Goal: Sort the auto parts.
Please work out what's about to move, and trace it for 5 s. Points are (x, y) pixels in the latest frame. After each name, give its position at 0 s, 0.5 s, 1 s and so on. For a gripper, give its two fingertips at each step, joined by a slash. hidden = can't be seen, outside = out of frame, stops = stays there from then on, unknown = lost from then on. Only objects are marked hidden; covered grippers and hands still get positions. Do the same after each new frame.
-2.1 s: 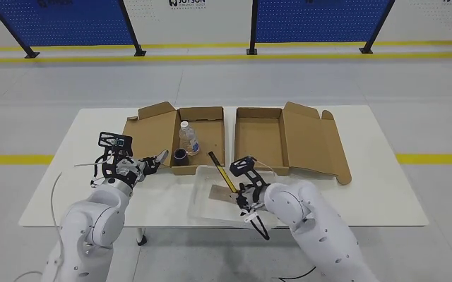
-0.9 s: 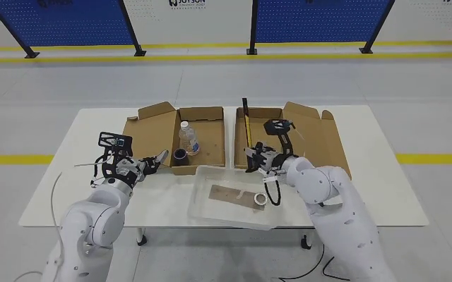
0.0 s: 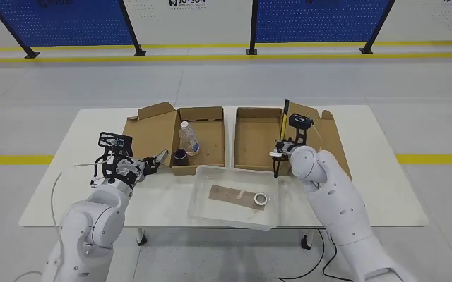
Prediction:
yellow and black utility knife: (283, 127) (279, 131) (275, 136) (270, 147) stops
white tape roll: (261, 199) (261, 199) (261, 199) (261, 199) (261, 199) hidden hidden hidden hidden hidden (247, 204)
robot's right gripper: (279, 141)/(286, 143) (275, 146)/(283, 149) (270, 146)/(285, 150) (258, 139)/(292, 143) (240, 167)/(278, 155) (223, 198)/(258, 183) (226, 198)/(260, 190) (228, 201)/(262, 195) (222, 205)/(254, 198) (207, 209)/(238, 197) (227, 195)/(259, 179)

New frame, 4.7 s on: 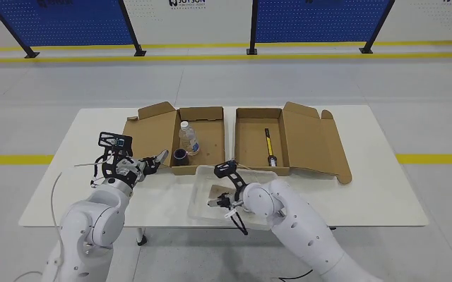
white tape roll: hidden (247, 204) (247, 204) (247, 204) (247, 204) (247, 204) (248, 205) (239, 203) (234, 192) (239, 170) (244, 148)
robot's right gripper: (209, 204)/(241, 190) (237, 193)/(261, 180) (246, 197)/(258, 190) (249, 202)/(263, 194) (250, 205)/(261, 197) (249, 205)/(260, 196) (250, 205)/(257, 199) (245, 198)/(246, 198) (227, 197)/(228, 196) (220, 194)/(221, 194) (234, 155)/(235, 155)

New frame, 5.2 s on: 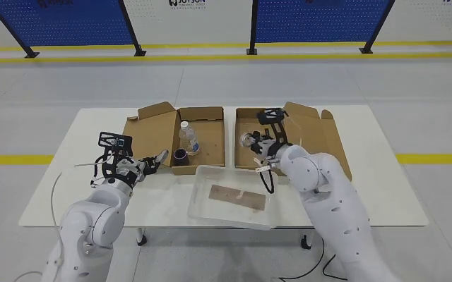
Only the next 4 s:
white tape roll: (246, 140) (254, 146) (260, 152) (259, 156) stops
robot's right gripper: (251, 139)/(252, 139) (270, 137)/(271, 137) (265, 151)/(266, 150) (261, 155)/(265, 154) (259, 154)/(267, 152) (249, 130)/(266, 130) (270, 135)/(303, 139) (290, 141)/(320, 145) (290, 141)/(320, 145)

